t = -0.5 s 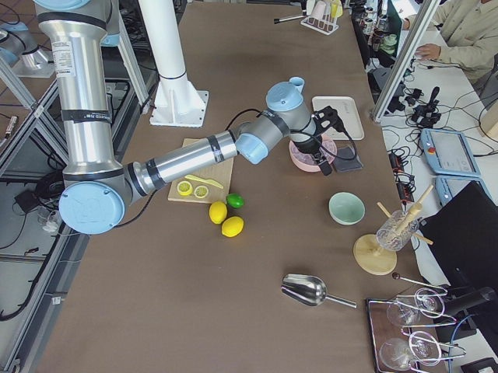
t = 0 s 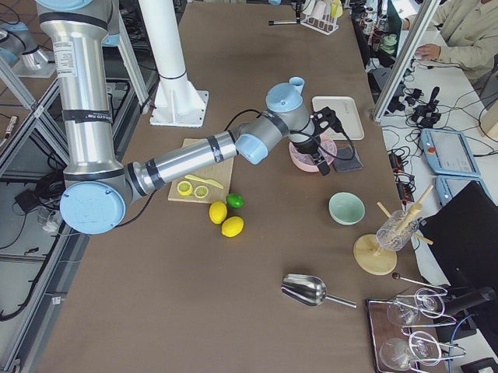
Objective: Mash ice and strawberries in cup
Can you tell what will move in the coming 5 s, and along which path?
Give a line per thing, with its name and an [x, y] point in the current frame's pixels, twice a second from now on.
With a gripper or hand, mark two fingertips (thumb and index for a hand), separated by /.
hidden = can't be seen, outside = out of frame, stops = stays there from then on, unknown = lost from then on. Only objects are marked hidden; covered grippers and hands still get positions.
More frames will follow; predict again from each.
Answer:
human hand on the right: [422, 47]/[416, 49] [422, 47]/[416, 49] [422, 47]/[416, 49] [422, 47]/[416, 49] [422, 47]/[416, 49] [422, 47]/[416, 49] [422, 47]/[416, 49] [422, 47]/[416, 49] [422, 47]/[416, 49] [422, 47]/[416, 49] [437, 27]/[430, 30]
robot's left gripper: [300, 20]/[299, 22] [298, 25]/[298, 27] [298, 25]/[298, 27] [298, 27]/[297, 29] [301, 21]/[300, 28] [311, 12]/[312, 20] [322, 1]/[323, 7] outside outside outside outside
robot's right gripper: [314, 155]/[326, 173] [316, 154]/[328, 172] [321, 153]/[334, 170] [323, 154]/[336, 171] [323, 153]/[336, 171] [326, 148]/[338, 165] [332, 142]/[342, 159] [340, 158]/[348, 179] [341, 170]/[349, 191] [343, 168]/[353, 188] [344, 170]/[354, 189]

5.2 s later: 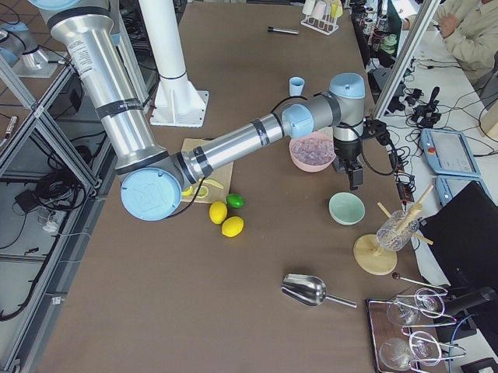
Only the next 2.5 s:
robot's right gripper: [343, 171]/[353, 190] [342, 171]/[352, 190] [339, 172]/[349, 191] [335, 178]/[344, 197] [330, 184]/[338, 204] [331, 182]/[339, 202]

